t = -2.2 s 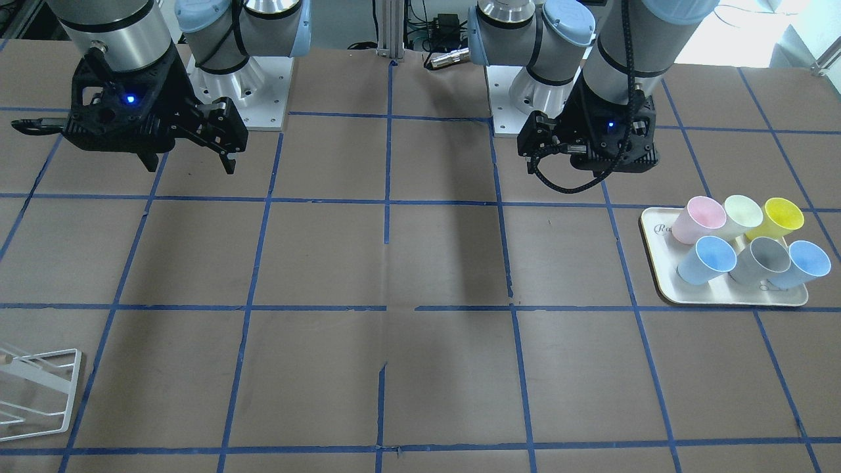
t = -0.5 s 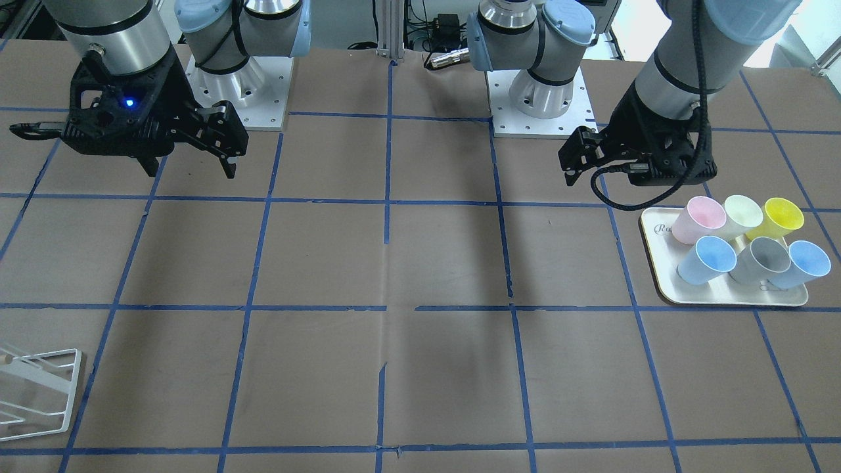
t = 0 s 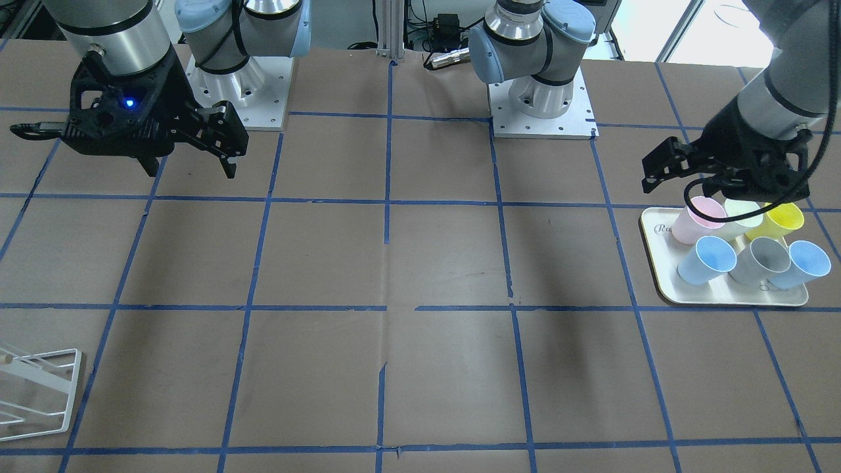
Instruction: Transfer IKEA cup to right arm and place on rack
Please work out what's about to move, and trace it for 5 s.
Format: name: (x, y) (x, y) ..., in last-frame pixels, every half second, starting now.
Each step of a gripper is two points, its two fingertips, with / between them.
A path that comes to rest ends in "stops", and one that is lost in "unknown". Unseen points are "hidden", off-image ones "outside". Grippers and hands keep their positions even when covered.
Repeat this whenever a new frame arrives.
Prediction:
light blue cup: (706, 260) (706, 260) (706, 260) (706, 260) (706, 260) (706, 260) (706, 260) (707, 254) (709, 249) (681, 246) (624, 247)
robot's left gripper: (700, 193)/(645, 190) (747, 216)/(694, 204) (748, 230)/(702, 215) (753, 248)/(709, 232) (751, 259)/(708, 243) (745, 262)/(705, 246) (734, 264)/(698, 249) (718, 260)/(704, 254) (716, 256)/(715, 255) (730, 249)/(729, 249) (676, 253)/(675, 253)

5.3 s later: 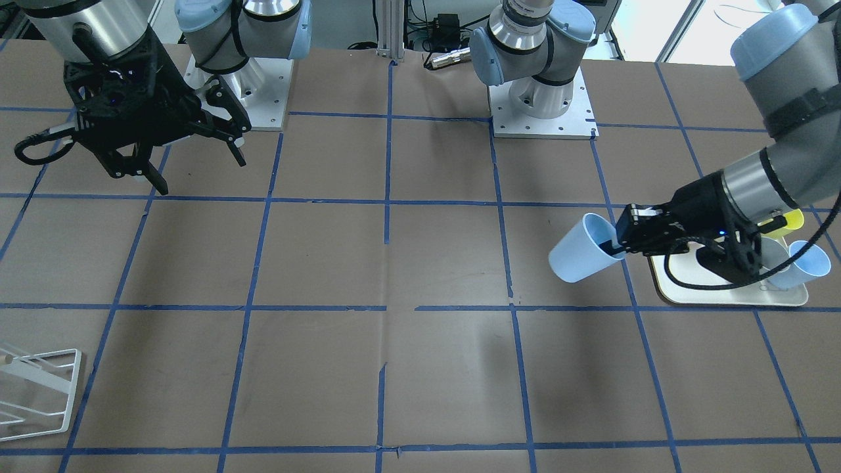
light blue cup: (583, 248) (496, 218) (438, 176) (396, 127) (380, 105) (374, 94) (368, 83) (365, 77) (361, 71) stops
robot's left gripper: (603, 254)/(602, 253) (497, 231)/(496, 230) (435, 178)/(435, 176) (400, 137)/(399, 135) (385, 117)/(385, 116) (379, 109)/(378, 107) (378, 104)/(377, 102) (371, 96)/(371, 94) (369, 93)/(369, 91) (369, 86)/(369, 85) (369, 85)/(369, 83)
robot's right gripper: (239, 162)/(169, 188) (221, 161)/(160, 206) (206, 154)/(158, 215) (231, 108)/(200, 166) (251, 49)/(225, 100) (259, 31)/(246, 83) (279, 49)/(277, 98) (318, 36)/(322, 89) (324, 42)/(326, 98) (339, 42)/(345, 98) (340, 46)/(348, 100)

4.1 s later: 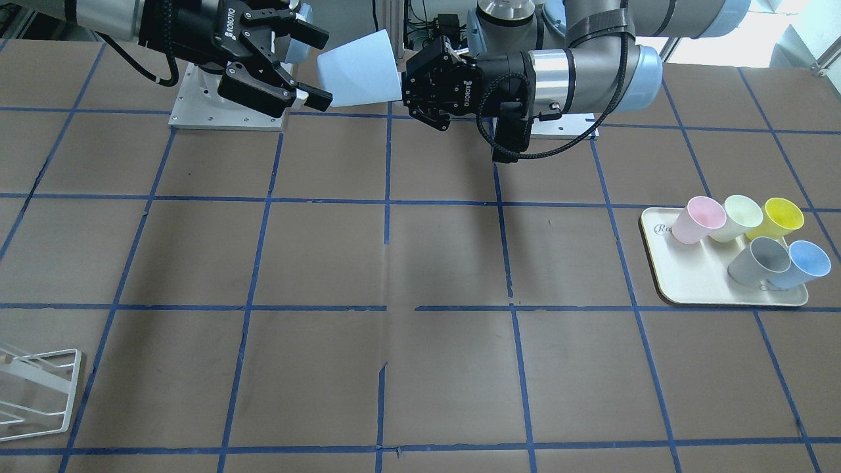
light blue cup: (360, 70) (360, 67) (359, 65) (359, 63) (358, 64) (321, 71) (213, 92) (104, 113) hidden hidden hidden
robot's left gripper: (369, 91)/(369, 90) (369, 86)/(369, 84) (369, 85)/(369, 83) (369, 85)/(369, 83) (373, 96)/(369, 66) (393, 112)/(382, 62) (438, 135)/(420, 98) (540, 162)/(500, 143) (635, 178)/(580, 175) (631, 187)/(571, 185) (623, 187)/(562, 184)
robot's right gripper: (325, 42)/(329, 98) (340, 43)/(347, 99) (341, 48)/(348, 100) (345, 56)/(351, 96) (345, 56)/(351, 96) (335, 62)/(340, 102) (252, 87)/(253, 127) (99, 100)/(90, 142) outside outside outside

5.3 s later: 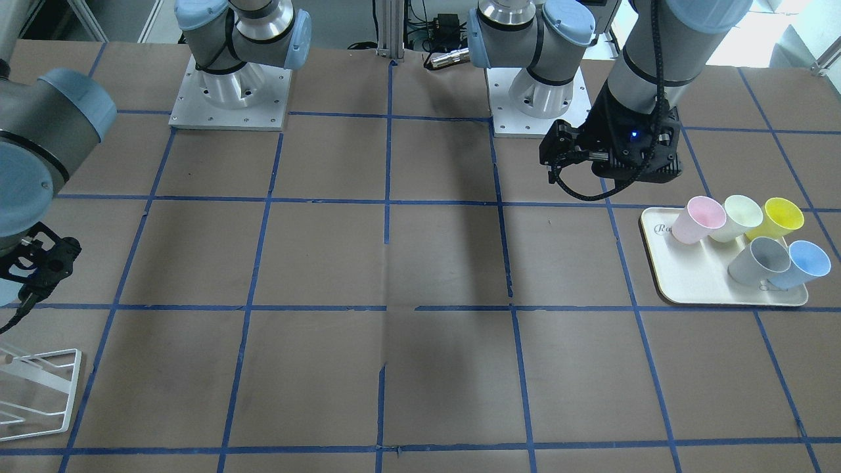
light blue cup: hidden hidden (1, 319) (4, 323) (8, 329) (12, 335) stops
robot's right gripper: outside outside outside outside outside (2, 298)/outside outside outside (102, 228)/(37, 269) (234, 199)/(168, 221) (226, 169)/(158, 176)

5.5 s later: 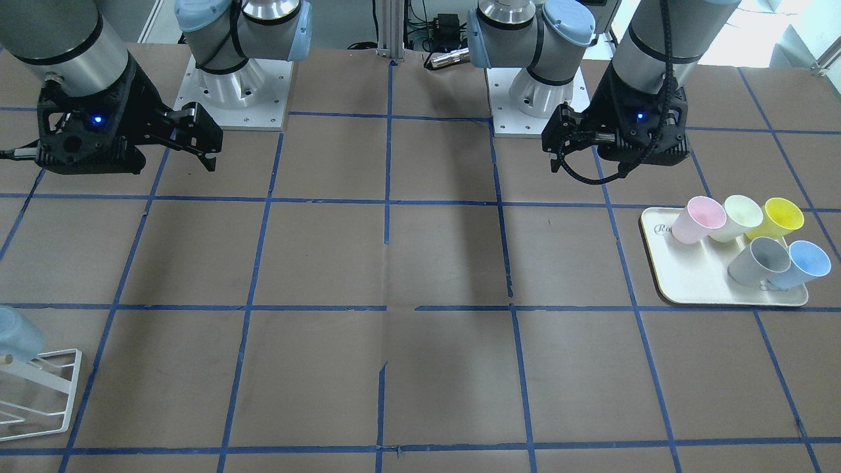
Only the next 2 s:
robot's right gripper: (209, 165)/(142, 168) (215, 162)/(146, 165) (218, 177)/(147, 181) stops

